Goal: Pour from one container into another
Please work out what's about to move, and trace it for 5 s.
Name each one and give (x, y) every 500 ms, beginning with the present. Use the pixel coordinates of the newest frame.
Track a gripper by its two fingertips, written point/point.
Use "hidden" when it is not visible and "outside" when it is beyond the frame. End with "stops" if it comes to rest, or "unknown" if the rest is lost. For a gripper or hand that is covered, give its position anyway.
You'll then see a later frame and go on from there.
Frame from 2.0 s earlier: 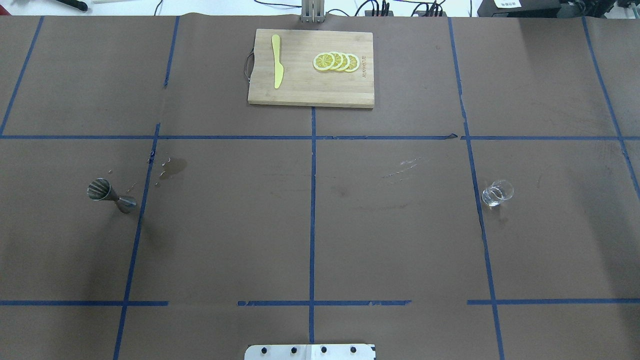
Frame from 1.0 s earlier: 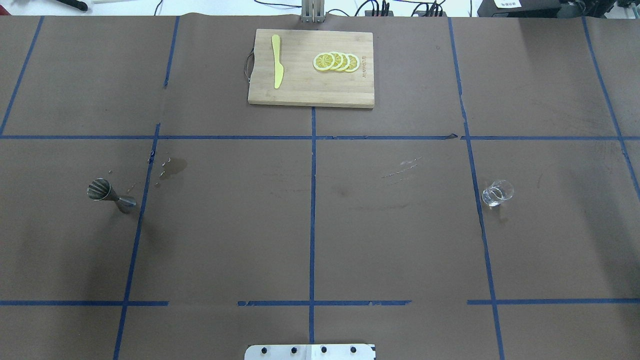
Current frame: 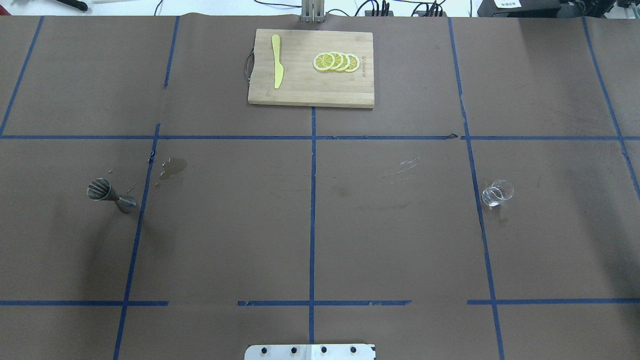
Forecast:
robot's left gripper: outside outside outside outside outside/(5, 133) (14, 130)/(48, 144) (45, 150)/(82, 163) (66, 179)/(103, 190) (80, 190)/(115, 200) (92, 191)/(126, 201) (100, 193)/(134, 202)

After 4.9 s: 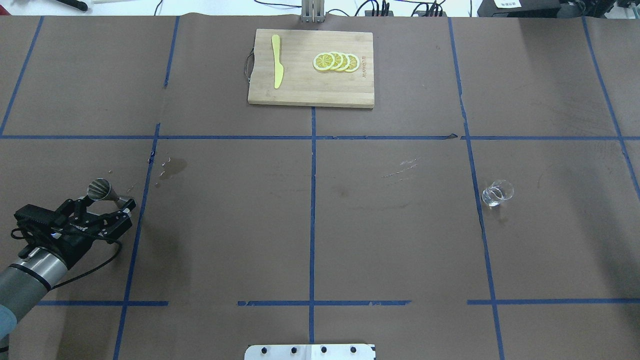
steel double-cone jigger: (111, 196) (111, 196) (111, 196) (111, 196) (110, 194) (107, 192) (112, 193) (128, 196) (148, 197) (201, 177) (264, 160)
robot's left gripper: (100, 192)/(133, 202) (100, 194)/(132, 203) (112, 193)/(126, 197) (113, 193)/(124, 196) (114, 192)/(122, 195) (113, 191)/(120, 194) (119, 191)/(126, 196) (134, 193)/(140, 199) (157, 195)/(162, 203) (207, 175)/(211, 184) (270, 160)/(274, 169)

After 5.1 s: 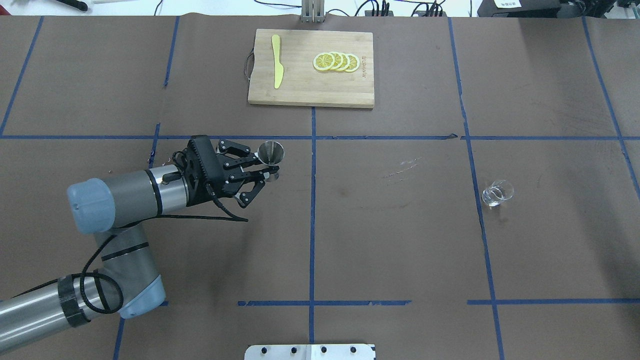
steel double-cone jigger: (271, 158) (321, 155) (333, 157) (335, 161) (333, 162) (334, 163) (334, 164) stops
robot's left gripper: (276, 160)/(280, 169) (324, 158)/(327, 167) (333, 162)/(337, 170) (334, 165)/(337, 174) (332, 167)/(336, 176) (332, 169)/(336, 178) stops
robot's right gripper: outside outside outside (586, 118)/(623, 119) (528, 141)/(568, 142) (501, 172)/(542, 173) (487, 179)/(527, 180) (484, 187)/(523, 188) (484, 192)/(523, 192) (476, 191)/(515, 191) (474, 191)/(511, 191)

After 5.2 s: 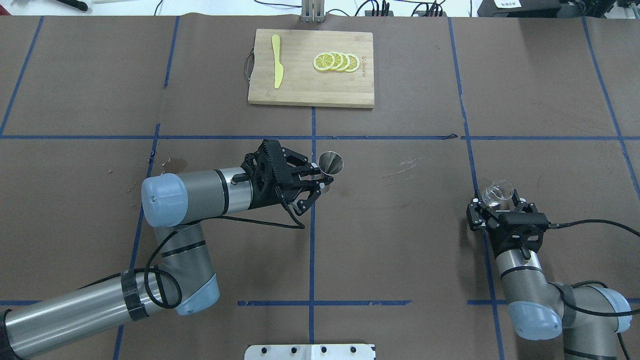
small clear glass cup: (497, 193) (497, 193) (498, 192) (498, 186) (493, 174) (475, 157) (426, 144) (399, 141) (376, 139) (365, 142) (359, 147)
robot's right gripper: (477, 190)/(511, 190) (481, 189)/(510, 189) (485, 188)/(505, 188) (485, 181)/(506, 181) (480, 166)/(502, 165) (462, 153)/(485, 148) (413, 140)/(437, 132) (363, 139)/(387, 129) (355, 140)/(378, 129) (360, 142)/(382, 128) (354, 149)/(375, 135)

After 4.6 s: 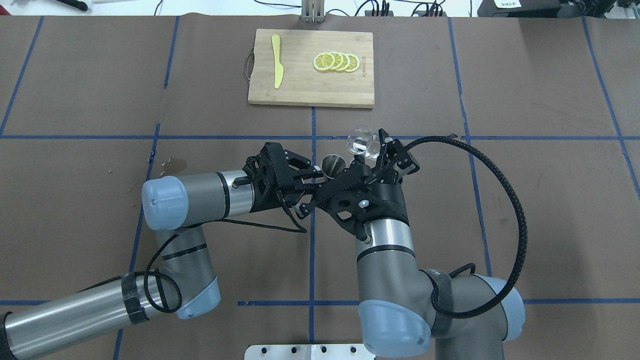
robot's right gripper: (359, 144)/(381, 130) (353, 149)/(373, 135) (353, 148)/(371, 133) (356, 147)/(372, 132) (357, 146)/(372, 130) (358, 145)/(372, 128) (358, 144)/(372, 127) stops

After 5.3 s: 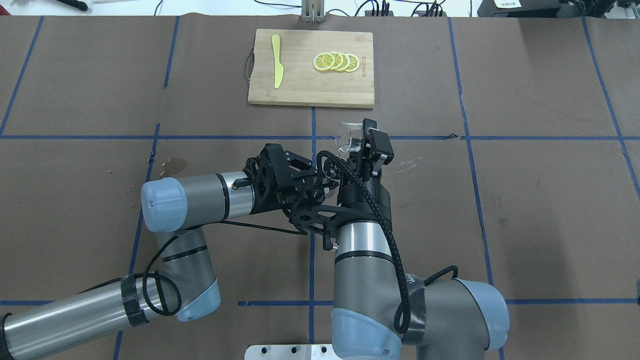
steel double-cone jigger: (332, 171) (332, 171) hidden (330, 166) (312, 149) (279, 144) (235, 157) (190, 169) (136, 184) (103, 172) (82, 165)
small clear glass cup: (351, 137) (349, 133) (358, 120) (378, 95) (390, 87) (392, 88) stops
robot's left gripper: (334, 176)/(338, 185) (334, 176)/(338, 185) (334, 176)/(338, 185) (333, 172)/(337, 181) (318, 149)/(322, 158) (284, 148)/(288, 156) (241, 160)/(245, 168) (203, 170)/(206, 178) (148, 188)/(151, 195) (111, 172)/(116, 178) (94, 167)/(101, 172)
robot's right gripper: (356, 137)/(368, 119) (352, 135)/(366, 117) (357, 125)/(372, 106) (380, 97)/(397, 77) (391, 90)/(408, 70) stops

